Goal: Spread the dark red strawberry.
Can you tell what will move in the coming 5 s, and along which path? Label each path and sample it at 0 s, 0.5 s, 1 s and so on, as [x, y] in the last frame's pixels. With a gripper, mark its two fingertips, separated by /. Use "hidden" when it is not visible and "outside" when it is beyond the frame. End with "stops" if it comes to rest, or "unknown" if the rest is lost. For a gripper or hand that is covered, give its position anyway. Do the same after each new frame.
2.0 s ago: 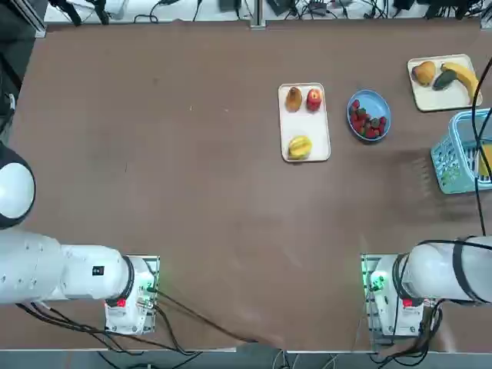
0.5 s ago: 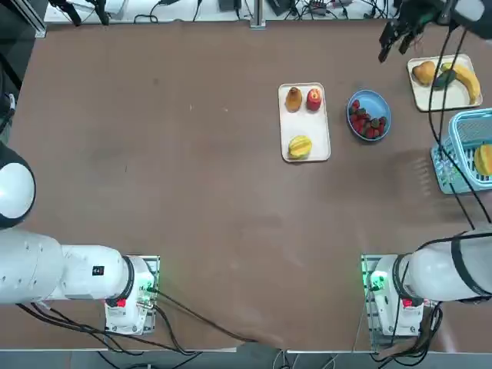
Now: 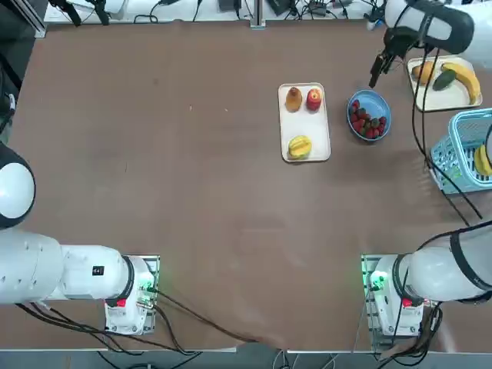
dark red strawberry: [361, 113] [361, 113] [361, 113] [361, 113] [361, 113] [361, 113] [361, 113] [364, 104] [375, 96] [369, 91] [367, 109]
right gripper: [371, 86]/[377, 75] [364, 105]/[368, 96] [359, 117]/[363, 108] [358, 118]/[362, 110] [359, 121]/[362, 111] [359, 121]/[362, 111] [360, 119]/[363, 111] [362, 110]/[365, 102] [372, 105]/[376, 96] [366, 98]/[370, 90] [363, 105]/[367, 96]

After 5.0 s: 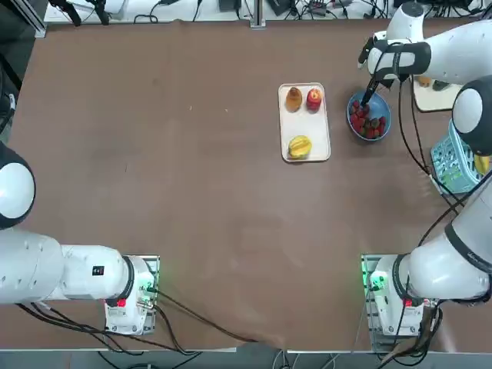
dark red strawberry: [375, 123] [375, 123] [375, 123] [375, 123] [375, 123] [375, 123] [375, 123] [376, 123] [378, 121] [379, 115] [379, 101]
right gripper: [363, 105]/[367, 96] [366, 103]/[369, 95] [371, 118]/[374, 109] [373, 129]/[377, 120] [373, 130]/[377, 121] [374, 130]/[377, 121] [374, 131]/[377, 121] [375, 130]/[377, 121] [376, 128]/[379, 120] [377, 122]/[381, 114] [376, 108]/[380, 101]

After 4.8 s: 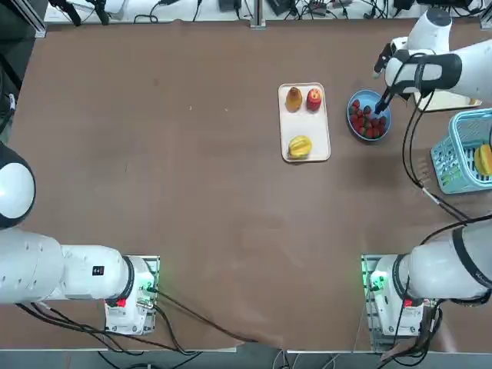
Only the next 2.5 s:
right gripper: [377, 113]/[381, 105] [375, 104]/[379, 96] [375, 105]/[378, 97] [382, 88]/[390, 75] [397, 47]/[414, 35] [406, 25]/[427, 17]

